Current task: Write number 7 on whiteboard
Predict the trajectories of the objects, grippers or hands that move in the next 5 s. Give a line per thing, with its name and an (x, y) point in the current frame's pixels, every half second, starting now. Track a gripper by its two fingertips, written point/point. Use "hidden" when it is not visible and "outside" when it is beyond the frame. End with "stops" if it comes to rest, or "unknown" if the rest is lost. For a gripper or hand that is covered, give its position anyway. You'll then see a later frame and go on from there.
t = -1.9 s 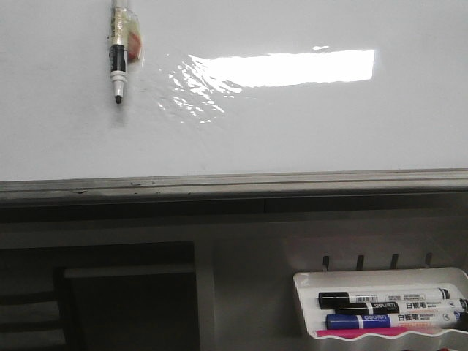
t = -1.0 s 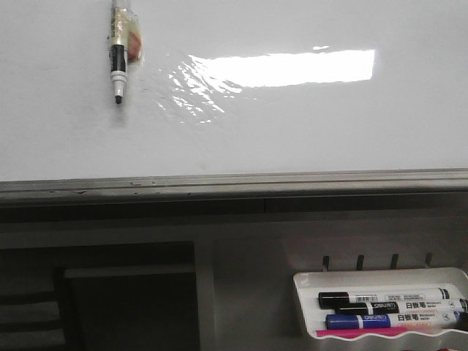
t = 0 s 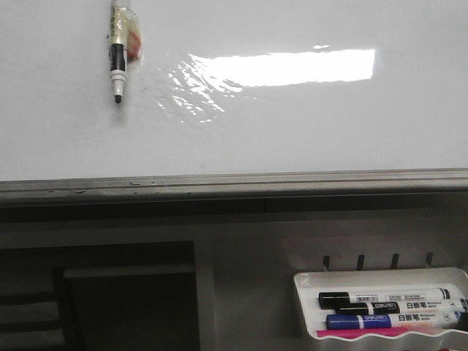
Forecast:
black marker with taped red magnet: (119, 45) (119, 45) (119, 45) (119, 45) (119, 45) (119, 45) (116, 40) (152, 8) (257, 29) (282, 57) (280, 59)
left gripper: outside outside outside outside (129, 42)/(64, 53) (138, 56)/(85, 62) (126, 65)/(97, 62) (157, 33)/(132, 28) (250, 84)/(227, 53) (265, 118)/(245, 78) (261, 121)/(242, 80)
right gripper: outside outside outside outside outside outside outside outside outside (380, 34)/(366, 0) (349, 59)/(327, 0)

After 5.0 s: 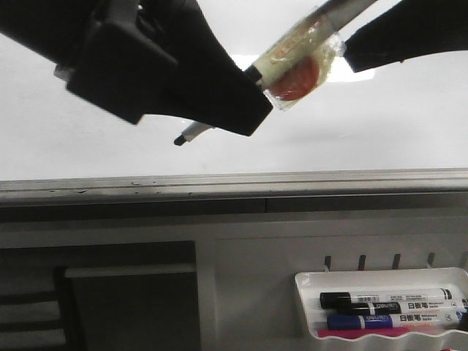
black marker with taped red magnet: (280, 59) (280, 58) (289, 45) (339, 0) (366, 0) (297, 0) (297, 1) (298, 3) (297, 7) (281, 13) (265, 20)
left gripper: (261, 121)/(242, 80) (264, 119)/(238, 79) (275, 112)/(222, 74) outside outside outside outside outside outside outside outside
right gripper: (349, 59)/(327, 0) (339, 40)/(321, 7) (338, 37)/(320, 6) outside outside outside outside outside outside outside outside

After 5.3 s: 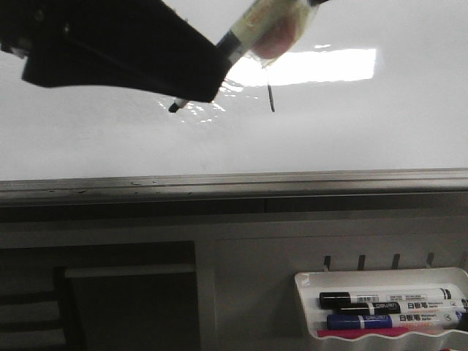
black marker with taped red magnet: (255, 23) (256, 27) (252, 25) (186, 12) (107, 16) (126, 41) (130, 44) stops
left gripper: (221, 83)/(192, 50) (234, 99)/(209, 60) (239, 102)/(217, 60) (188, 64)/(164, 43) (129, 45)/(99, 48) (140, 64)/(104, 68) (131, 32)/(76, 43) (125, 12)/(59, 28) outside outside outside
right gripper: (312, 0)/(294, 0) (314, 2)/(295, 0) (317, 8)/(298, 0) (320, 16)/(300, 0) outside outside outside outside outside outside outside

